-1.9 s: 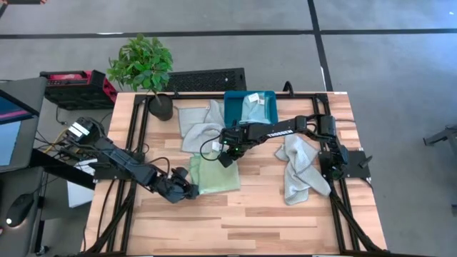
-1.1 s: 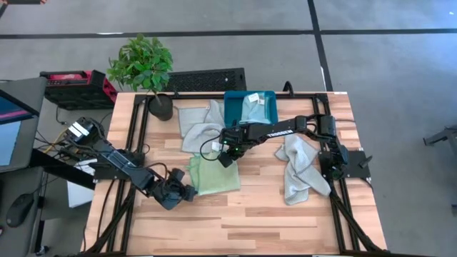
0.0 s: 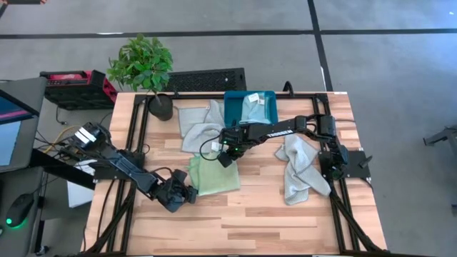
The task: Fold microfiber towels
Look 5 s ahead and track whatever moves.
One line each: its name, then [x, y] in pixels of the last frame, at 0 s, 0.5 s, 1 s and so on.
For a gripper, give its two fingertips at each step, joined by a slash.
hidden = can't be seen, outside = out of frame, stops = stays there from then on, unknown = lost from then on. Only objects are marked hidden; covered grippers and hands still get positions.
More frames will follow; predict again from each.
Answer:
green microfiber towel: [215, 173] [216, 170] [218, 166] [225, 147] [235, 124] [246, 106] stops
robot's left gripper: [194, 189]/[199, 191] [198, 190]/[199, 190] [202, 181]/[202, 181] [206, 157]/[206, 157] [215, 128]/[215, 128] [232, 116]/[232, 116] [230, 114]/[230, 114] [229, 114]/[230, 114] [225, 115]/[230, 118] [223, 111]/[229, 115] [217, 102]/[223, 106]
robot's right gripper: [229, 158]/[229, 158] [230, 156]/[230, 156] [233, 149]/[233, 149] [238, 131]/[238, 131] [251, 107]/[251, 107] [265, 91]/[265, 90] [267, 90]/[267, 90] [263, 92]/[265, 91] [259, 94]/[265, 90] [253, 96]/[260, 91] [248, 107]/[254, 102]

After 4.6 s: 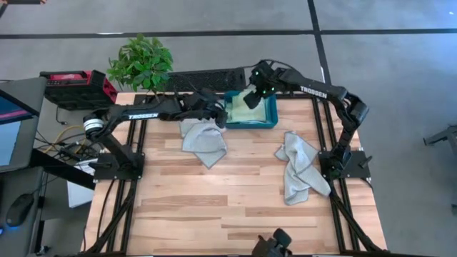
grey microfiber towel: [204, 132] [204, 132] [204, 132] [204, 132] [204, 132] [204, 132] [202, 136] [201, 141] [199, 146] [195, 164] [193, 175]
robot's left gripper: [222, 109]/[228, 113] [217, 101]/[222, 105] [214, 105]/[220, 110] [183, 141]/[190, 145] [185, 145]/[192, 147] [182, 142]/[189, 144] [184, 146]/[189, 148] [188, 147]/[188, 147] [186, 159]/[186, 159] [189, 193]/[189, 193] [187, 204]/[188, 204]
robot's right gripper: [249, 99]/[256, 94] [250, 109]/[255, 103] [253, 112]/[258, 107] [252, 118]/[256, 111] [249, 134]/[253, 126] [249, 139]/[252, 131] [250, 139]/[252, 131] [250, 140]/[253, 132] [251, 156]/[251, 147] [252, 160]/[251, 150] [252, 160]/[251, 150]

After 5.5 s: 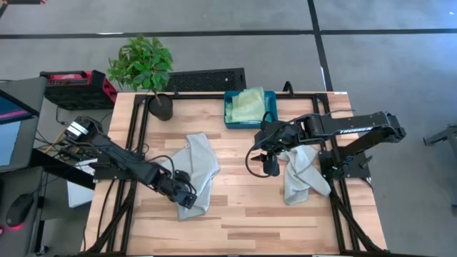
robot's left gripper: [187, 201]/[191, 203] [167, 175]/[172, 176] [159, 163]/[164, 162] [160, 161]/[165, 161] [162, 162]/[167, 162] [161, 166]/[166, 167] [163, 167]/[164, 167] [172, 152]/[172, 152] [180, 149]/[180, 149] [183, 161]/[183, 161] [187, 154]/[187, 154]
robot's right gripper: [252, 160]/[251, 150] [251, 160]/[251, 150] [249, 157]/[249, 147] [249, 156]/[249, 146] [249, 156]/[249, 146] [249, 155]/[249, 145] [247, 154]/[248, 144] [234, 156]/[234, 146] [204, 154]/[204, 143] [194, 159]/[193, 149] [196, 162]/[194, 152]

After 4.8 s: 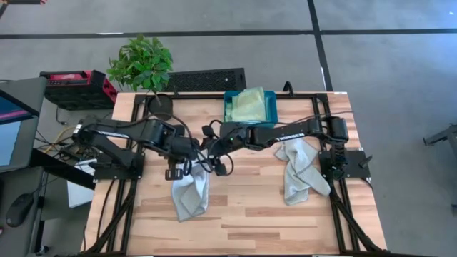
grey microfiber towel: [191, 179] [194, 180] [198, 179] [198, 176] [200, 175] [205, 172] [221, 156] [234, 130] [236, 150] [239, 177] [240, 185]
robot's left gripper: [183, 158]/[183, 158] [189, 149]/[189, 149] [187, 143]/[187, 143] [187, 143]/[187, 143] [187, 143]/[187, 143] [188, 145]/[188, 145] [188, 123]/[188, 123] [196, 110]/[196, 110] [197, 154]/[197, 154] [197, 196]/[197, 196] [200, 214]/[200, 214]
robot's right gripper: [196, 163]/[193, 153] [200, 160]/[197, 151] [212, 166]/[211, 157] [222, 167]/[222, 162] [232, 172]/[233, 167] [242, 172]/[242, 171] [259, 143]/[259, 143] [275, 116]/[275, 116] [274, 157]/[274, 156] [275, 190]/[275, 189] [276, 212]/[276, 212]

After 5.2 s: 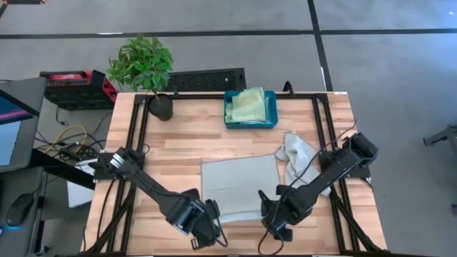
grey microfiber towel: [241, 188] [240, 186] [241, 183] [241, 182] [241, 181] [241, 181] [241, 181] [241, 181] [241, 181] [240, 181] [235, 181]
robot's left gripper: [201, 221]/[201, 221] [205, 202]/[205, 202] [202, 184]/[202, 184] [205, 176]/[205, 176] [204, 166]/[206, 171] [200, 168]/[205, 175] [196, 179]/[200, 185] [195, 182]/[200, 189] stops
robot's right gripper: [278, 217]/[279, 216] [278, 197]/[278, 196] [270, 176]/[271, 176] [272, 173]/[272, 170] [272, 171]/[273, 163] [275, 174]/[274, 162] [273, 202]/[269, 190] [276, 200]/[274, 189] [275, 201]/[274, 190] [274, 195]/[274, 192] [262, 187]/[261, 187]

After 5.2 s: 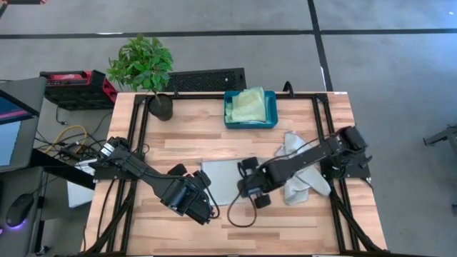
grey microfiber towel: [232, 181] [224, 182] [218, 183] [218, 184] [218, 184] [218, 184] [218, 184] [218, 183] [221, 179] [233, 153] [246, 126]
robot's right gripper: [248, 184]/[248, 184] [224, 178]/[224, 178] [215, 182]/[215, 182] [218, 188]/[215, 183] [223, 174]/[224, 164] [225, 165]/[230, 159] [227, 169]/[232, 163] [227, 167]/[229, 165] [230, 157]/[231, 157] [245, 119]/[245, 119] [253, 95]/[253, 95]

